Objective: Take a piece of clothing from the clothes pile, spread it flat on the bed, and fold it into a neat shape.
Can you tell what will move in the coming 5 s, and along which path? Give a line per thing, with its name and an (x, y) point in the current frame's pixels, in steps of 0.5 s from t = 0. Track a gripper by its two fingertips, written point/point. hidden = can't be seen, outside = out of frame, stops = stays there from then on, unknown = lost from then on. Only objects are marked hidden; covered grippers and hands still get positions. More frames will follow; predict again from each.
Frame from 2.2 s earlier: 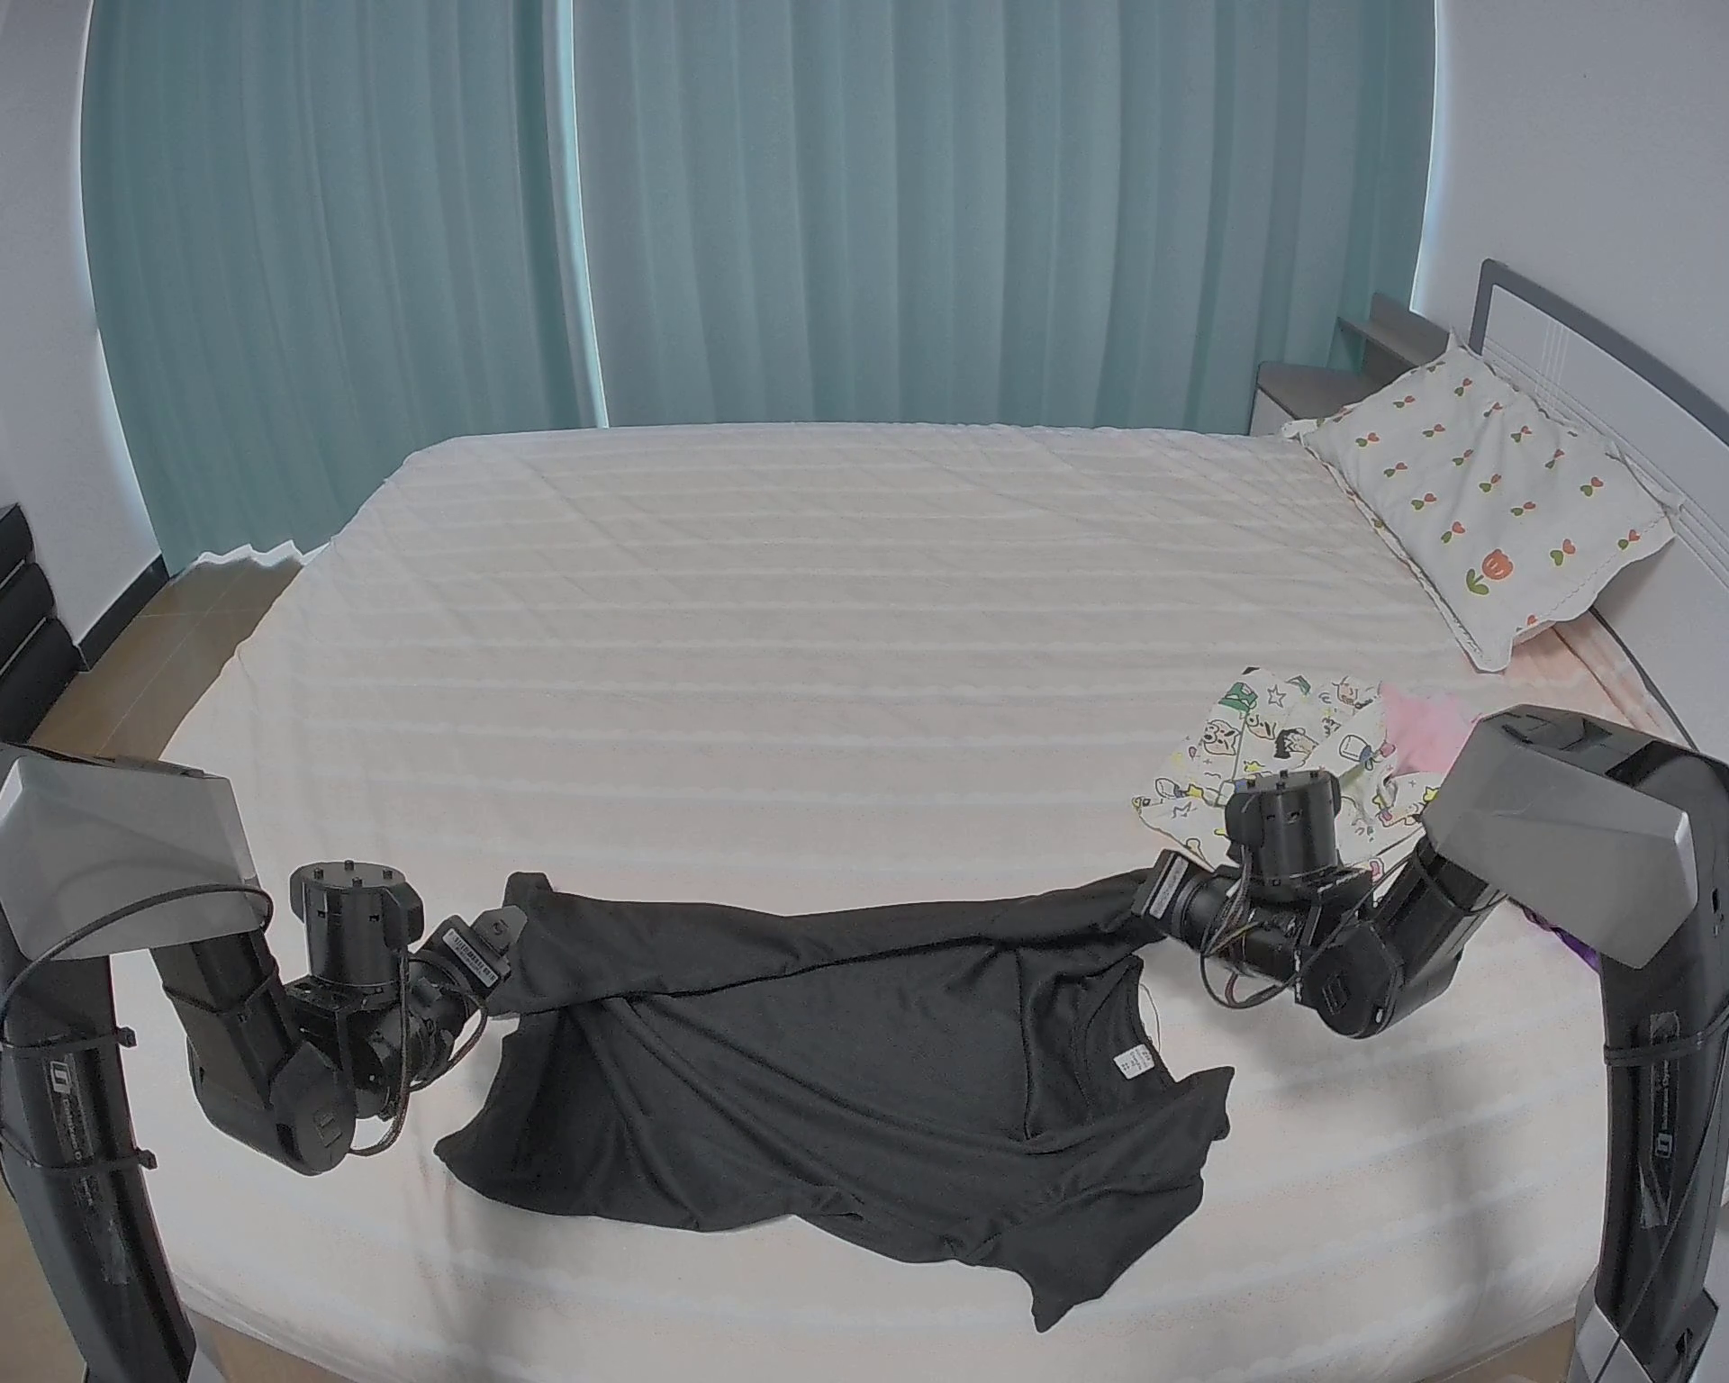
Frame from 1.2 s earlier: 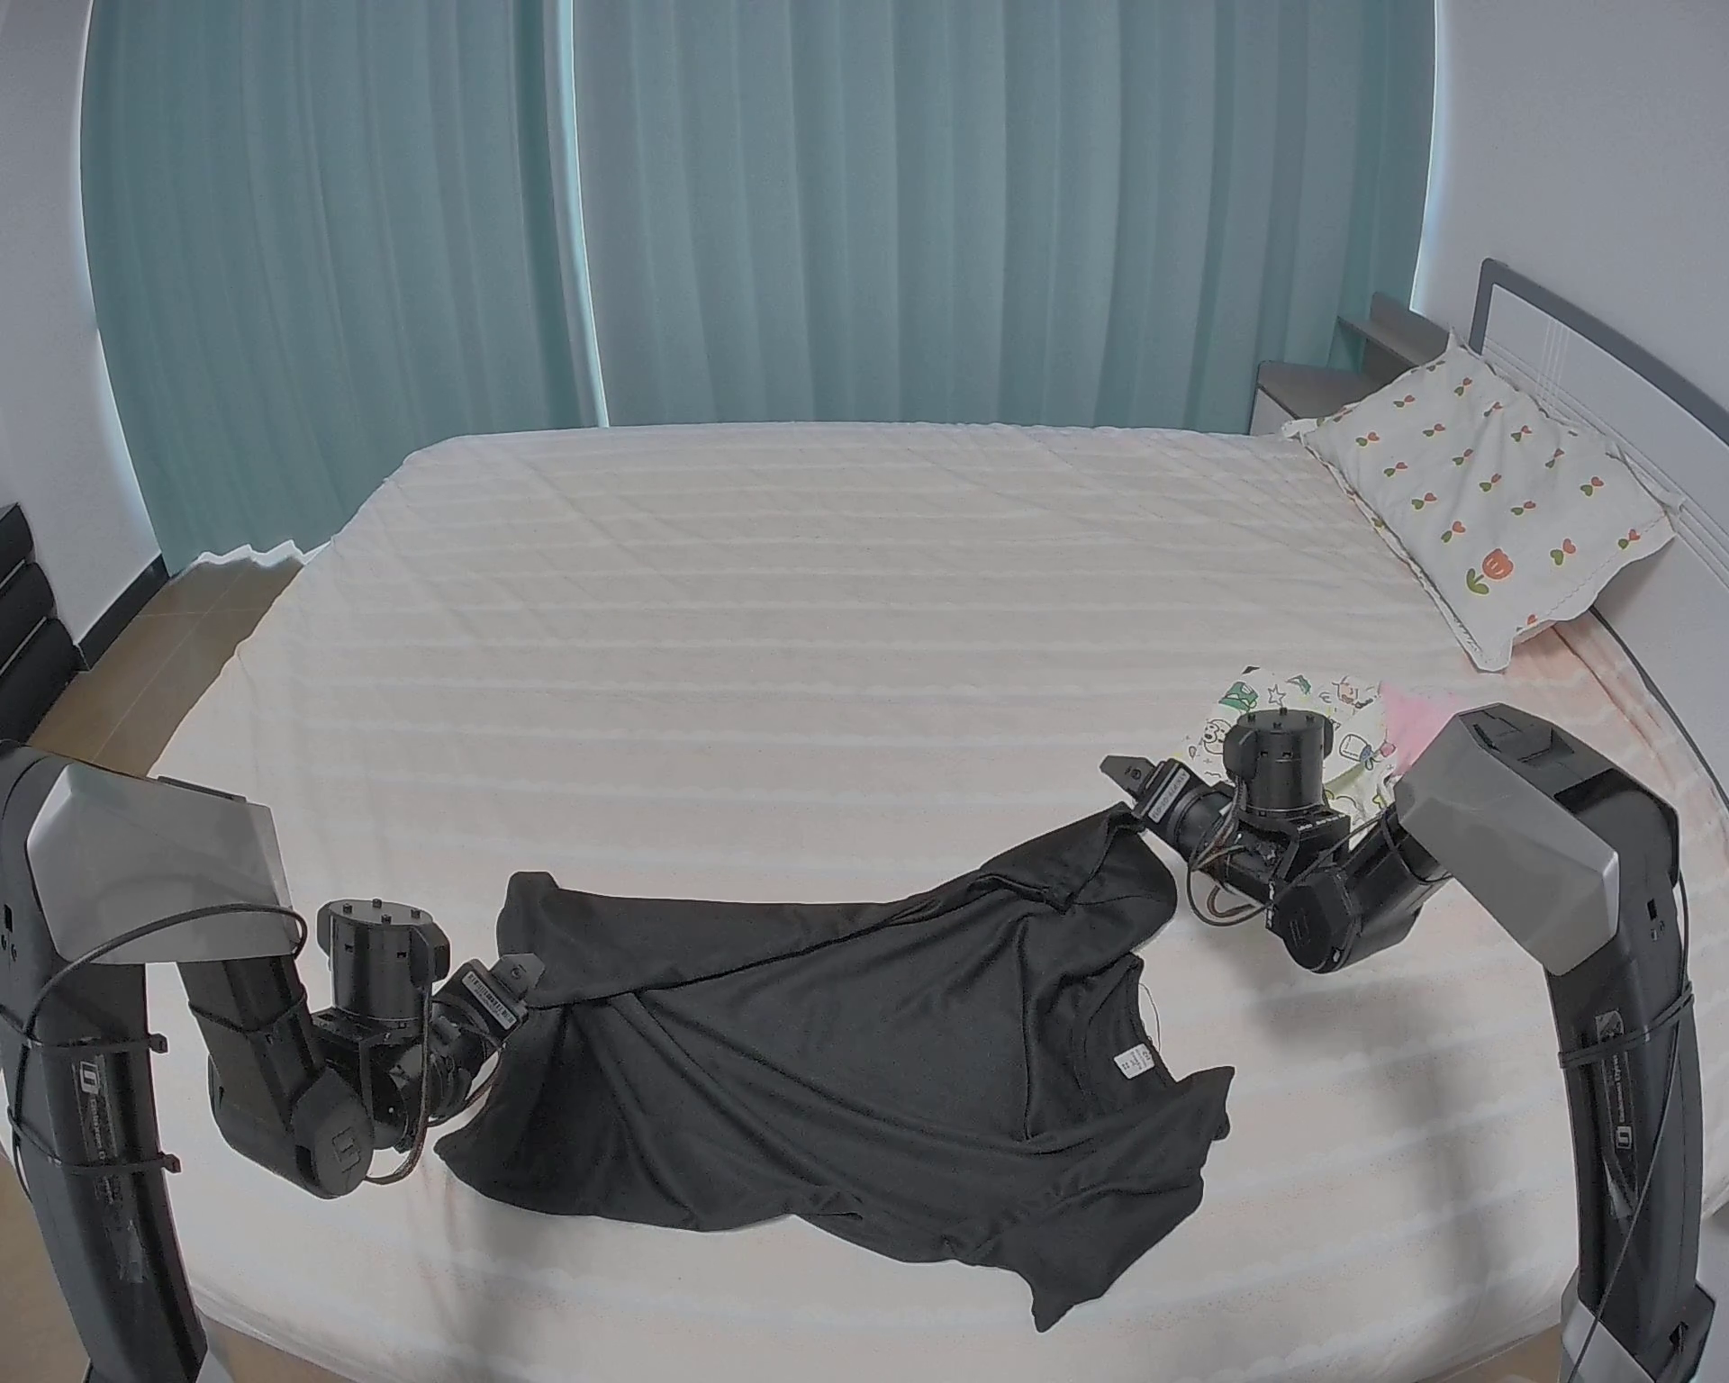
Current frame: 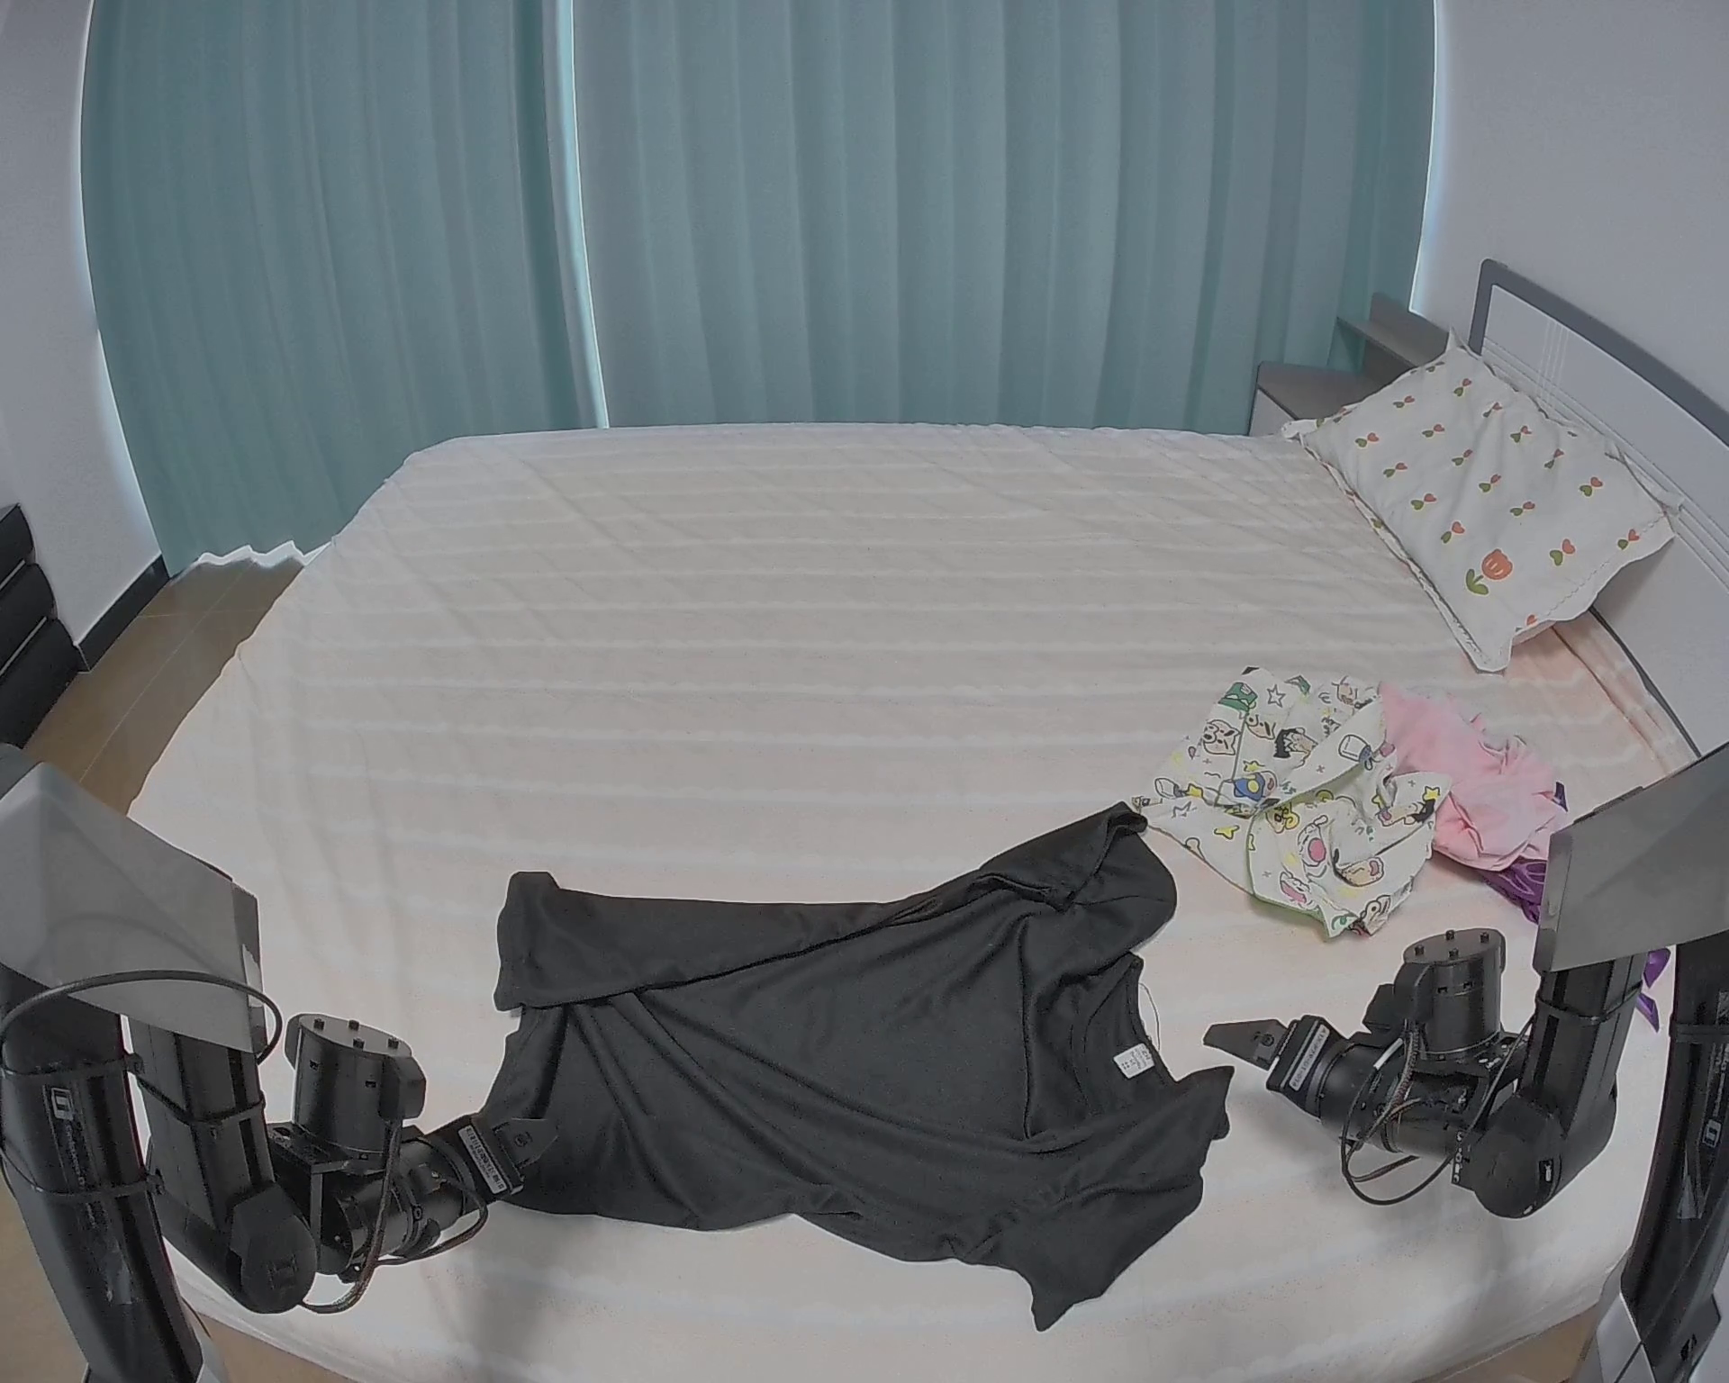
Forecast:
black T-shirt: (867, 1059) (865, 1005) (864, 982) (864, 981) (849, 996) (843, 999) (843, 999) (855, 1013) (869, 1030) (891, 1061) (915, 1102)
robot's left gripper: (446, 1180)/(546, 1132) (456, 1160)/(549, 1100) (467, 1104)/(558, 1044) (498, 1092)/(504, 1088) (442, 1126)/(448, 1123) (433, 1129)/(439, 1127) (434, 1124)/(440, 1121) (435, 1125)/(441, 1122) (433, 1145)/(439, 1142) (419, 1223)/(426, 1222) (401, 1251)/(408, 1251)
robot's right gripper: (1212, 1032)/(1284, 1089) (1200, 1057)/(1275, 1110) (1174, 1071)/(1252, 1121) (1132, 1104)/(1216, 1144) (1108, 1064)/(1191, 1108) (1103, 1058)/(1186, 1104) (1106, 1044)/(1193, 1089) (1139, 1040)/(1175, 1058) (1231, 1095)/(1236, 1097) (1286, 1190)/(1291, 1190) (1331, 1244)/(1337, 1243)

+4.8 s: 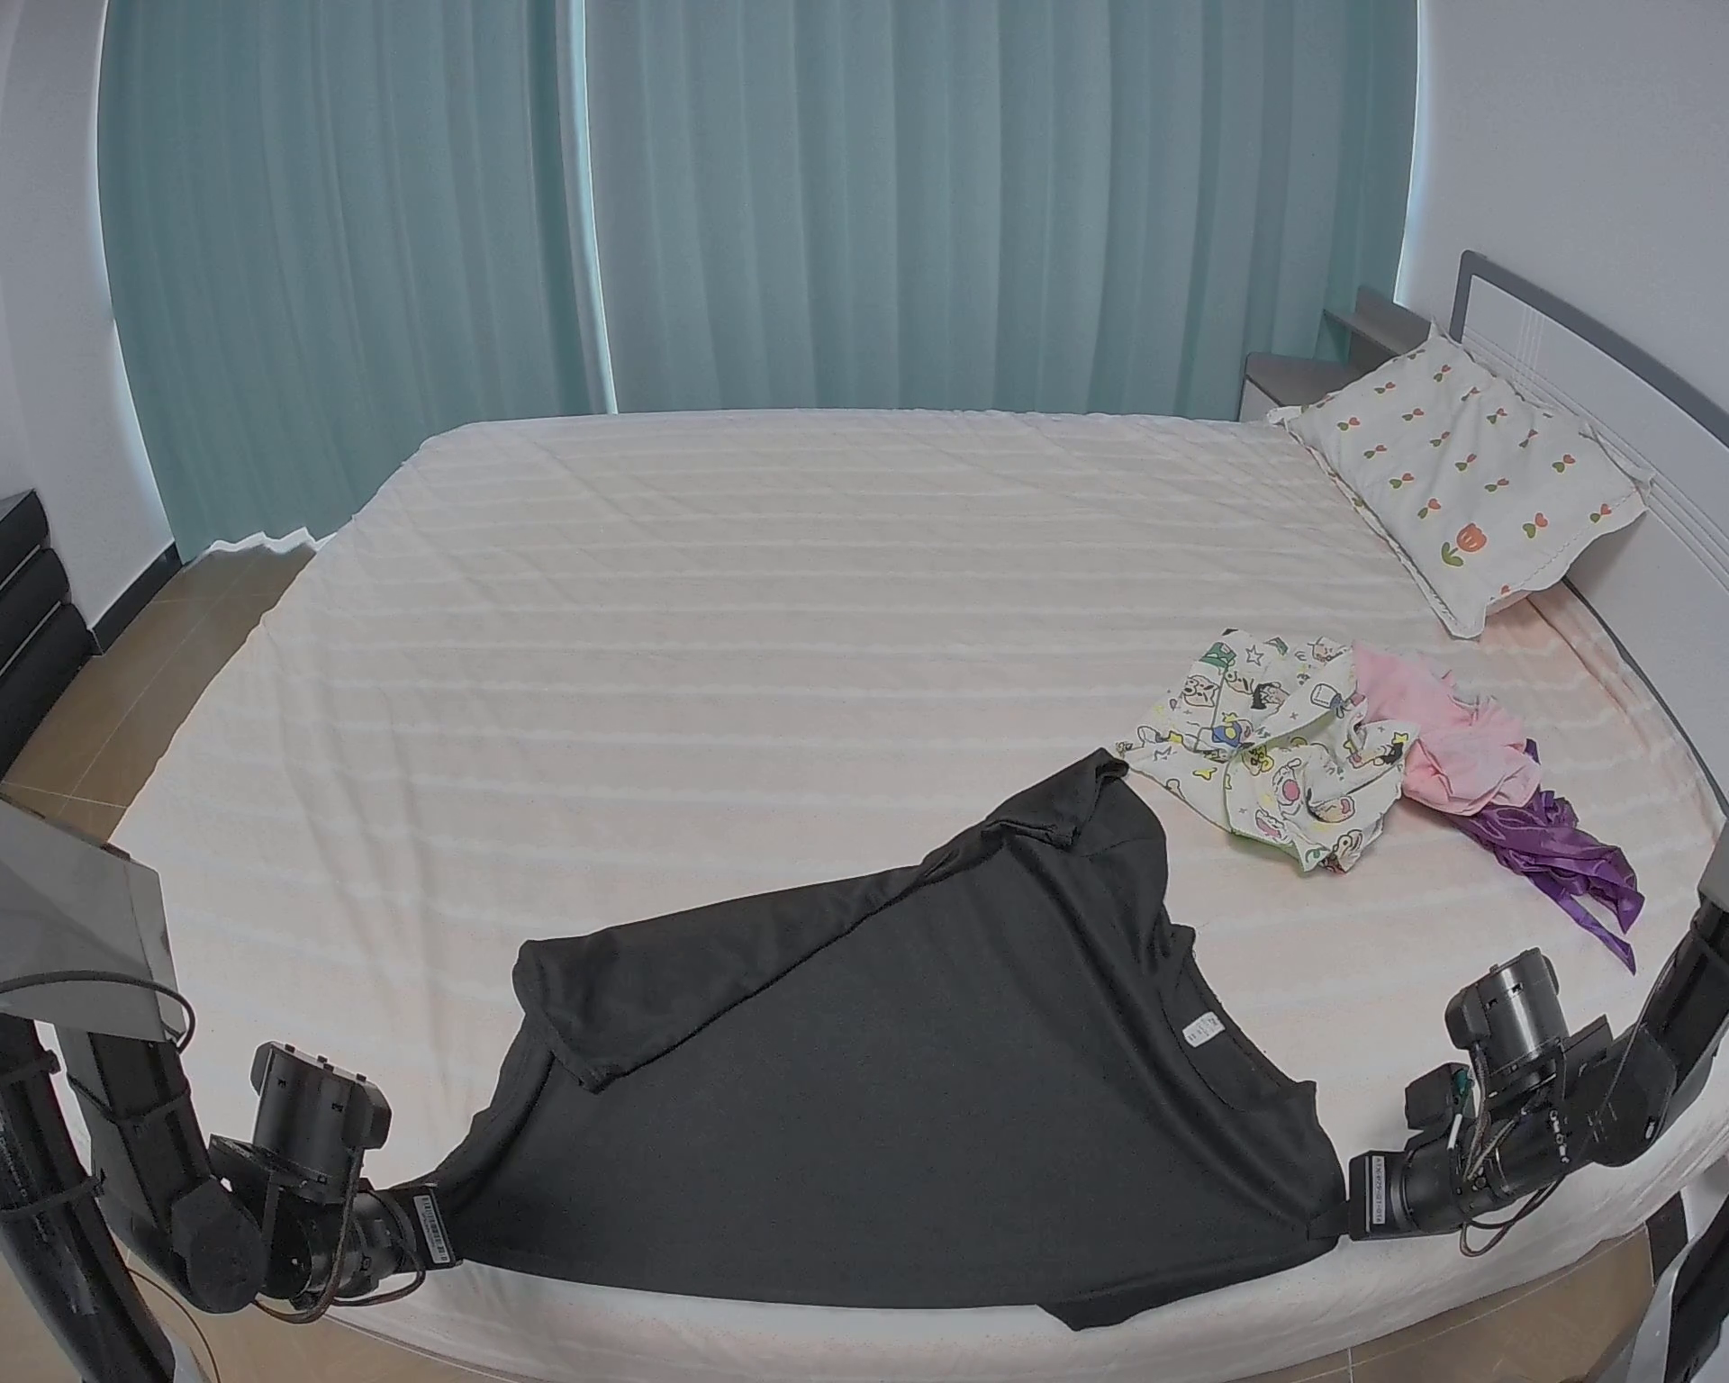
black T-shirt: (910, 1091) (921, 1118) (910, 1129) (910, 1129) (910, 1129) (910, 1129) (902, 1120) (883, 1101) stops
robot's left gripper: (412, 1226)/(418, 1225) (401, 1264)/(417, 1264) (342, 1213)/(463, 1203) (441, 1091)/(555, 1051) (528, 1111)/(643, 1075) (577, 1090)/(624, 1075) (557, 971)/(563, 968) (514, 803)/(519, 799) (499, 810)/(516, 795) (448, 832)/(523, 764) (466, 903)/(554, 851)
robot's right gripper: (1317, 1225)/(1322, 1225) (1332, 1250)/(1339, 1249) (1287, 1209)/(1381, 1201) (1273, 1139)/(1364, 1150) (1267, 1152)/(1358, 1163) (1266, 1157)/(1357, 1167) (1262, 1166)/(1353, 1174) stops

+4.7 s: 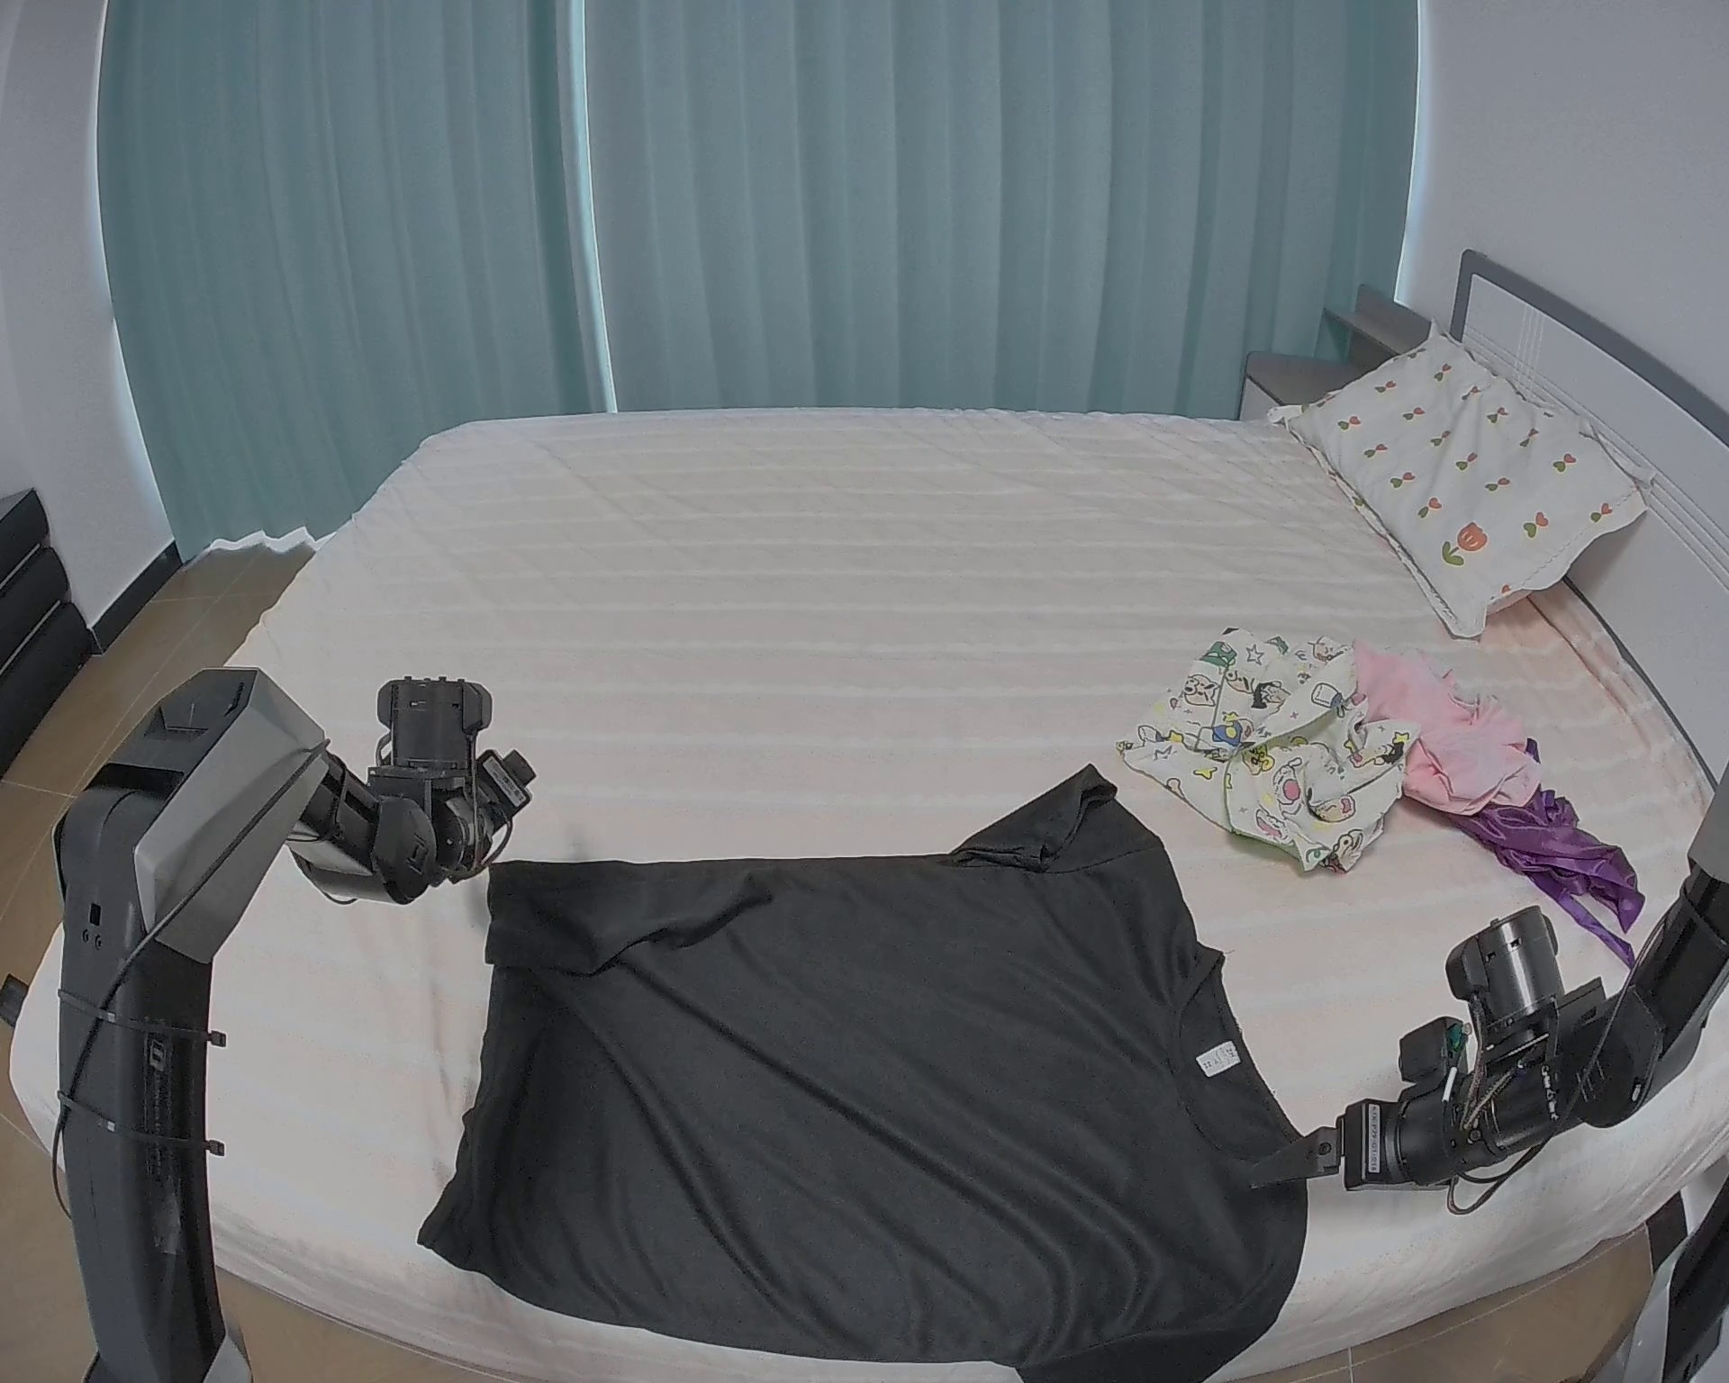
black T-shirt: (873, 1097) (873, 1097) (873, 1096) (873, 1095) (873, 1094) (874, 1074) (875, 1040) stops
robot's left gripper: (449, 844)/(525, 776) (470, 906)/(559, 857) (519, 822)/(523, 819) (495, 794)/(539, 761) (464, 872)/(543, 814) (433, 1027)/(517, 965) (431, 1148)/(523, 1094) (432, 1164)/(529, 1121) (442, 1185)/(492, 1167) (424, 1213)/(430, 1212) (402, 1265)/(409, 1265)

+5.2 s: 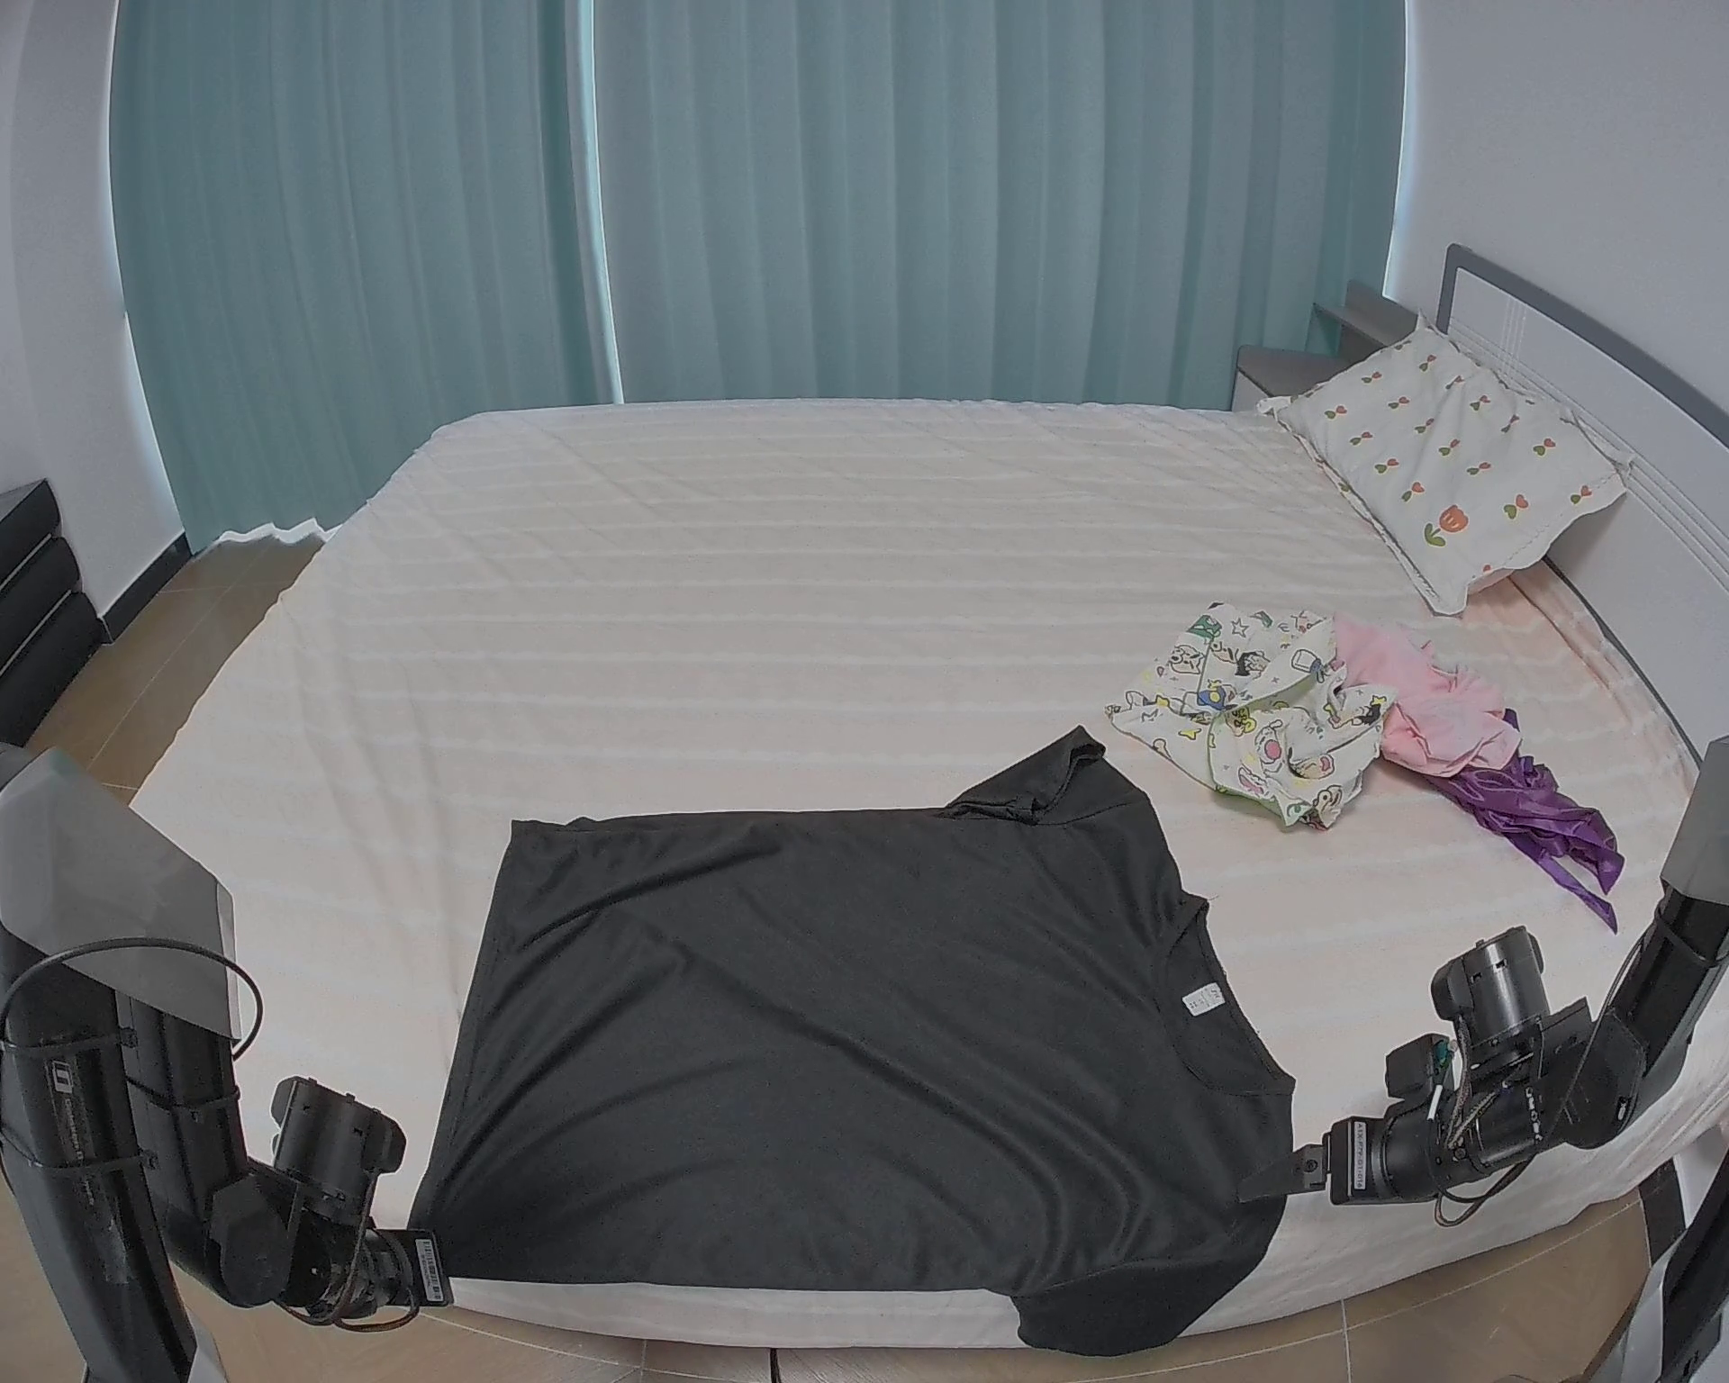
black T-shirt: (862, 1045) (864, 1045) (873, 1045) (884, 1045) (896, 1065) (902, 1120) (905, 1151) stops
robot's left gripper: (398, 1271)/(405, 1271) (346, 1249)/(464, 1248) (356, 1140)/(468, 1120) (358, 1139)/(468, 1116) (364, 1137)/(469, 1106) (371, 1136)/(476, 1103) (379, 1130)/(479, 1089) stops
robot's right gripper: (1244, 1188)/(1337, 1191) (1244, 1182)/(1337, 1185) (1225, 1078)/(1314, 1109) (1200, 1042)/(1289, 1081) (1175, 966)/(1256, 1031) (1131, 853)/(1206, 931) (1065, 810)/(1140, 882) (1041, 821)/(1115, 888) (1013, 808)/(1085, 874) (1026, 711)/(1088, 775) (1110, 788)/(1188, 824)

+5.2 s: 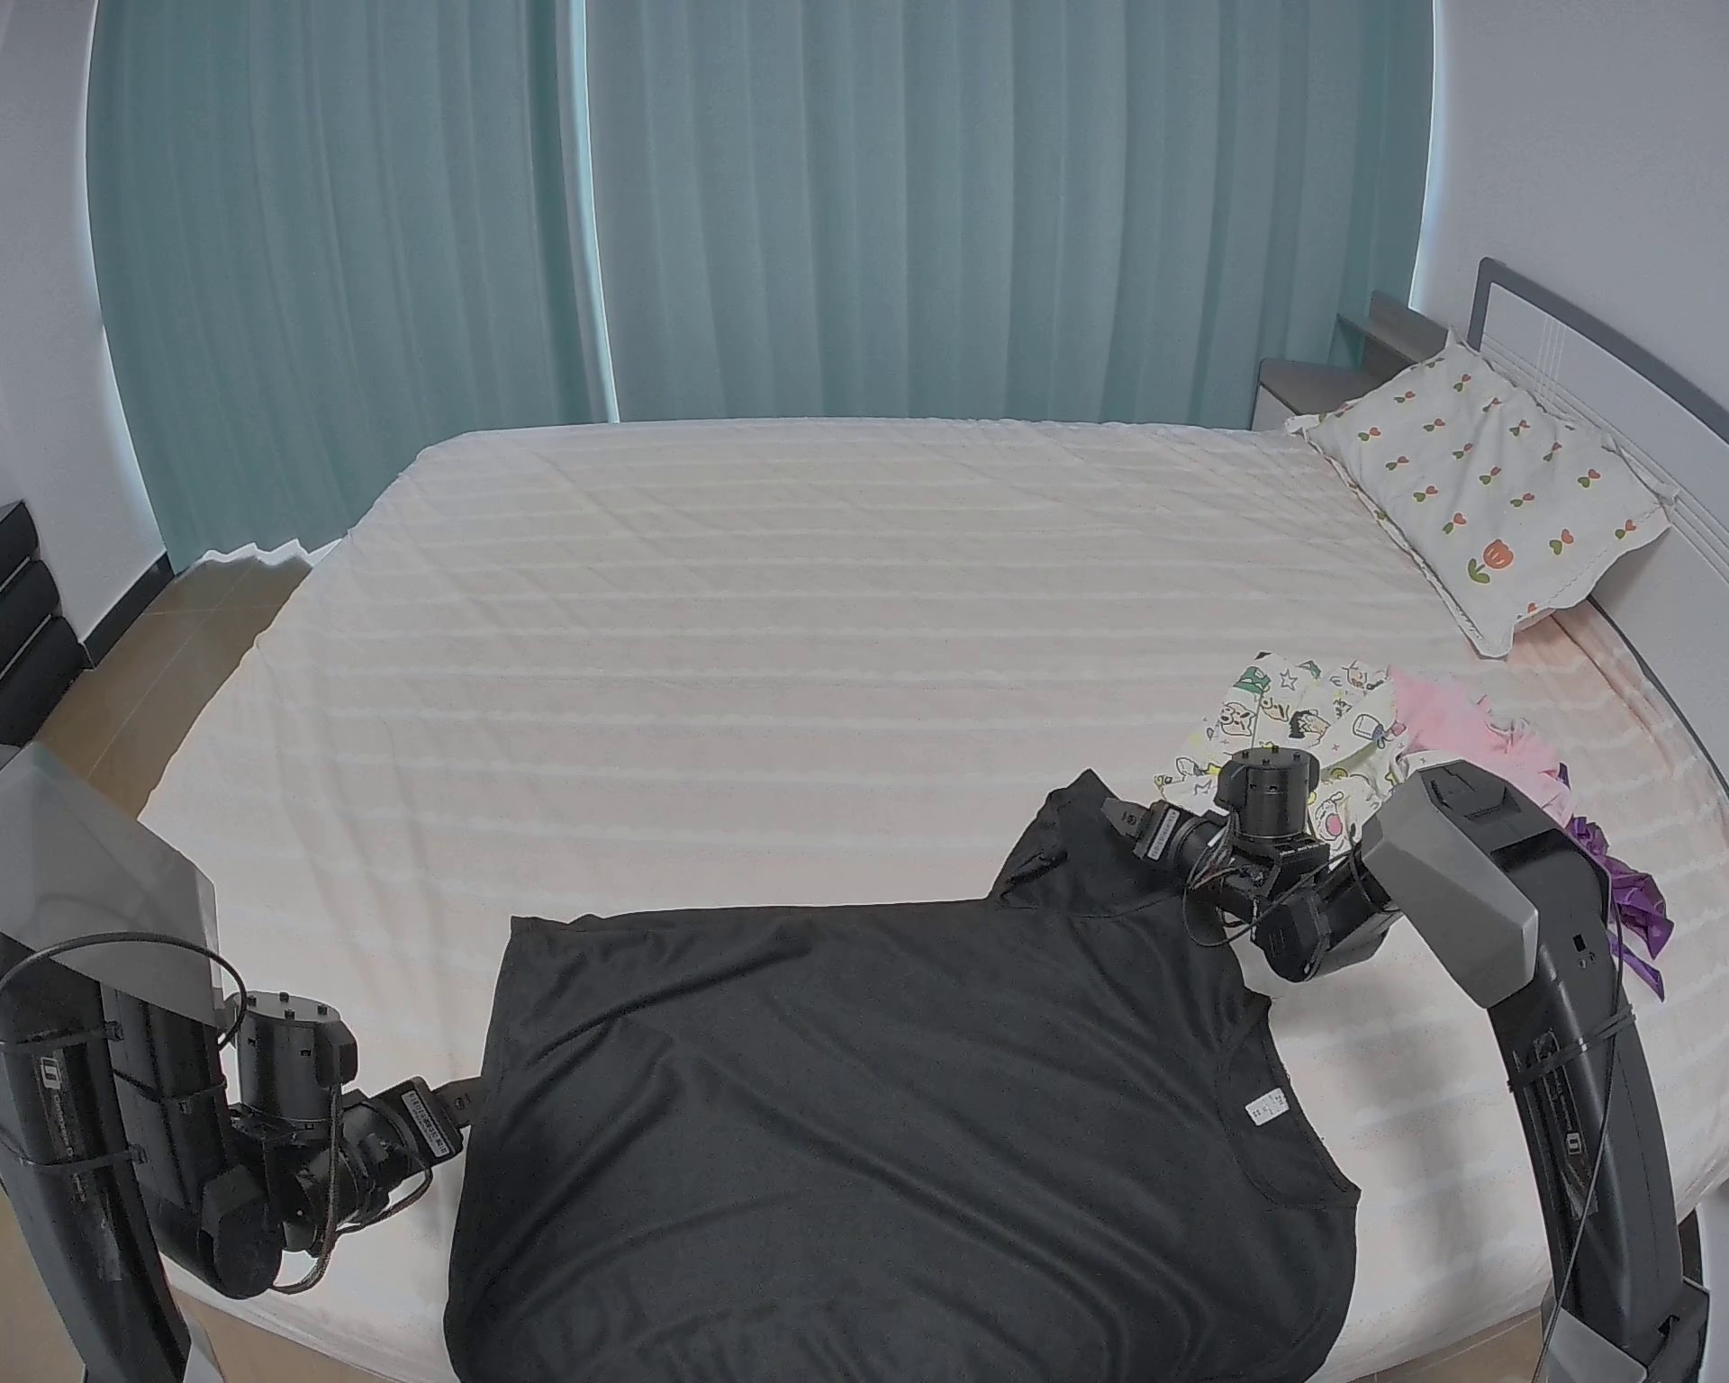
robot's left gripper: (381, 1132)/(479, 1088) (381, 1131)/(479, 1086) (382, 1129)/(480, 1084) (383, 1123)/(479, 1075) (387, 1087)/(478, 1031) (416, 983)/(504, 923) (483, 939)/(574, 894) (509, 940)/(598, 898) (561, 906)/(565, 904) (536, 875)/(540, 872) (519, 902)/(571, 876)
robot's right gripper: (1113, 804)/(1191, 839) (1172, 822)/(1176, 824) (1169, 818)/(1190, 829) (1118, 839)/(1177, 867) (1175, 830)/(1179, 832) (1155, 818)/(1205, 848) (1146, 827)/(1221, 872) (1148, 826)/(1222, 871) (1142, 829)/(1216, 873) (1150, 844)/(1184, 864) (1169, 852)/(1174, 855)

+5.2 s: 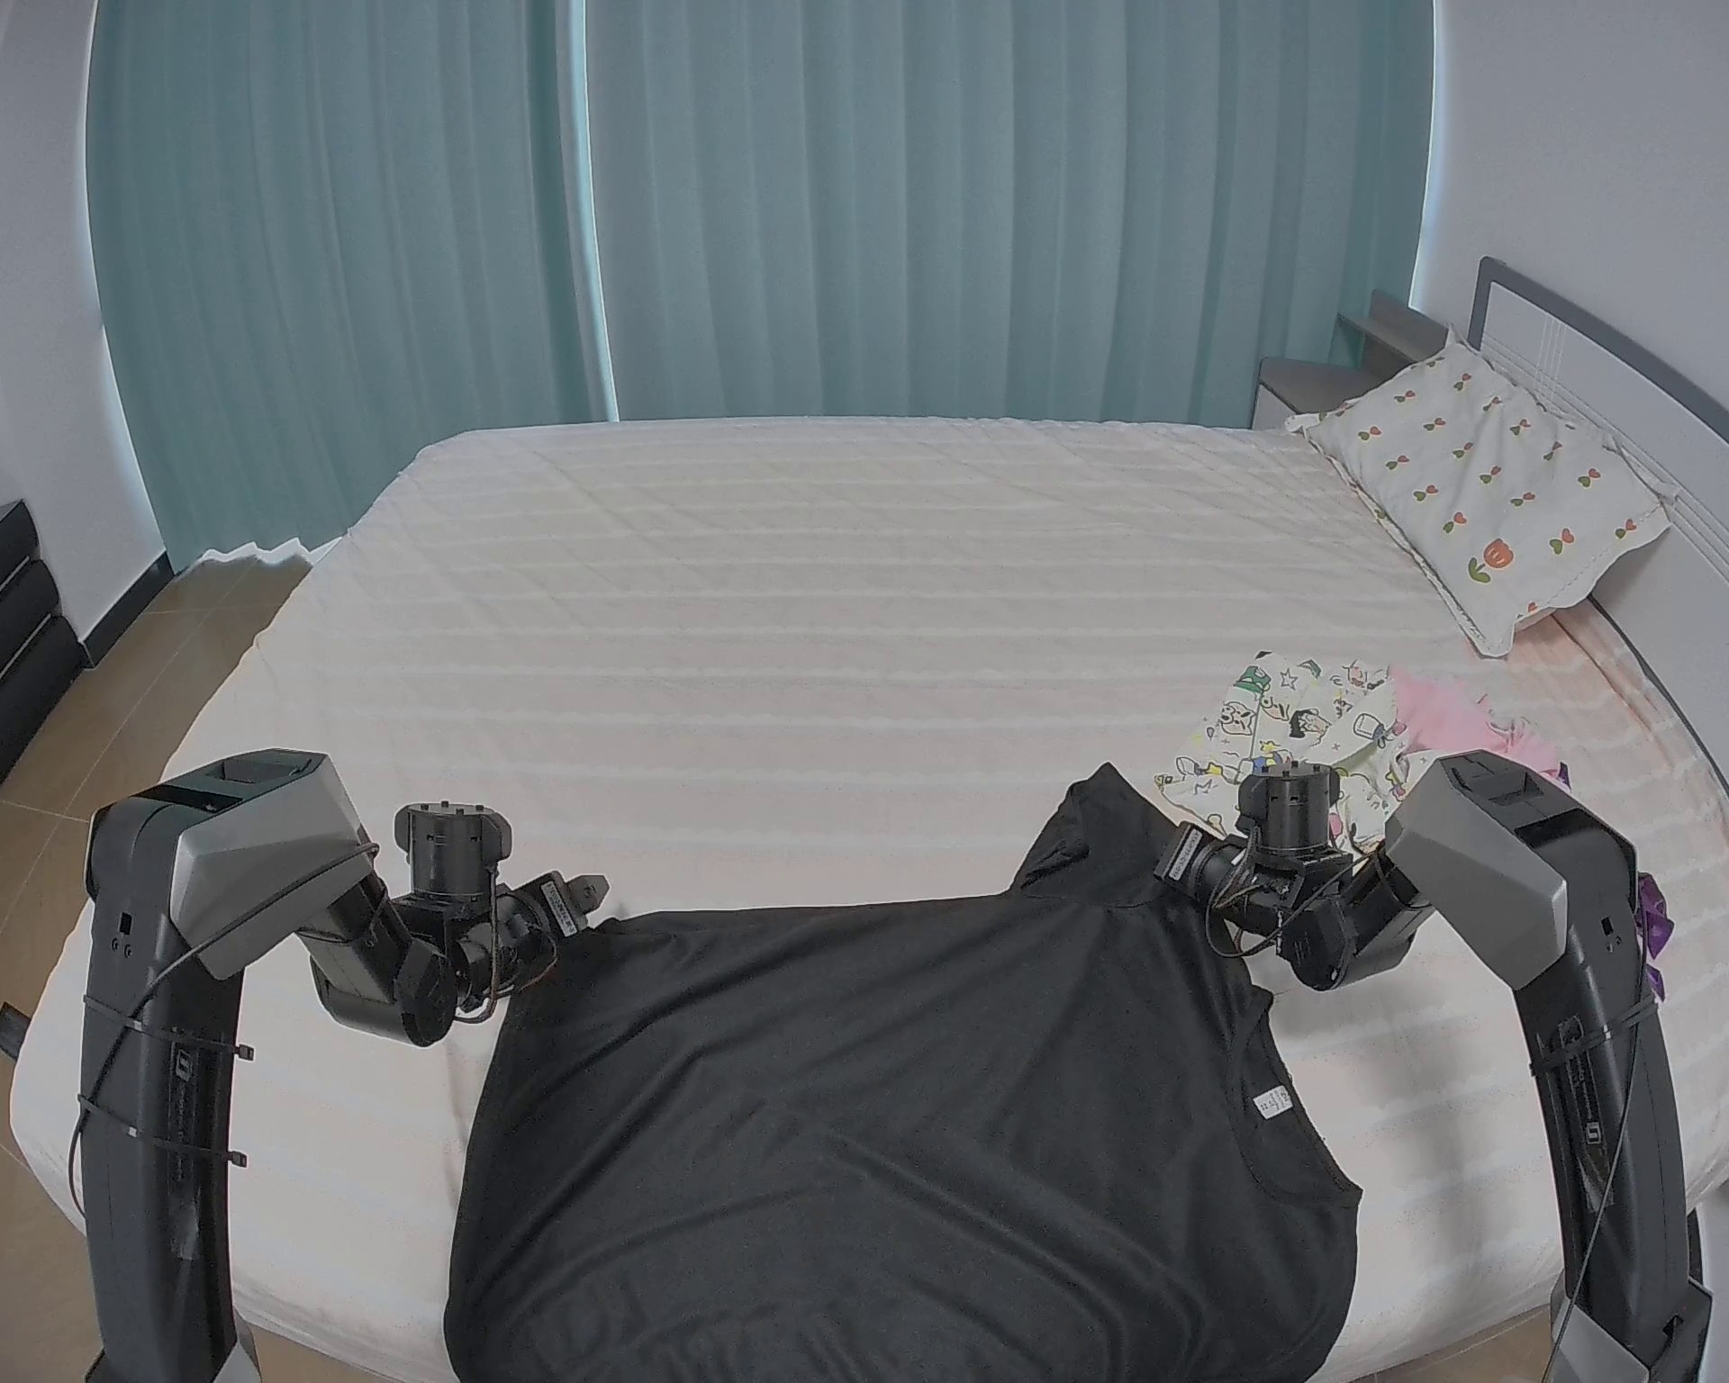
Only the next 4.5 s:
black T-shirt: (910, 1148) (909, 1146) (904, 1135) (903, 1126) (905, 1132) (905, 1118) (906, 1077) (909, 1008) (910, 966) (910, 963)
robot's left gripper: (514, 928)/(601, 886) (564, 916)/(575, 911) (510, 855)/(515, 852) (518, 847)/(523, 843) (482, 897)/(566, 851) (434, 964)/(524, 909) (431, 1121)/(524, 1056) (450, 1177)/(542, 1117) (459, 1186)/(553, 1138) (472, 1159)/(569, 1123)
robot's right gripper: (1167, 853)/(1172, 856) (1166, 858)/(1171, 861) (1180, 813)/(1185, 816) (1180, 806)/(1186, 810) (1162, 799)/(1233, 846) (1221, 853)/(1295, 907) (1265, 935)/(1328, 1010) (1264, 978)/(1326, 1052) (1260, 973)/(1318, 1047) (1260, 965)/(1317, 1040)

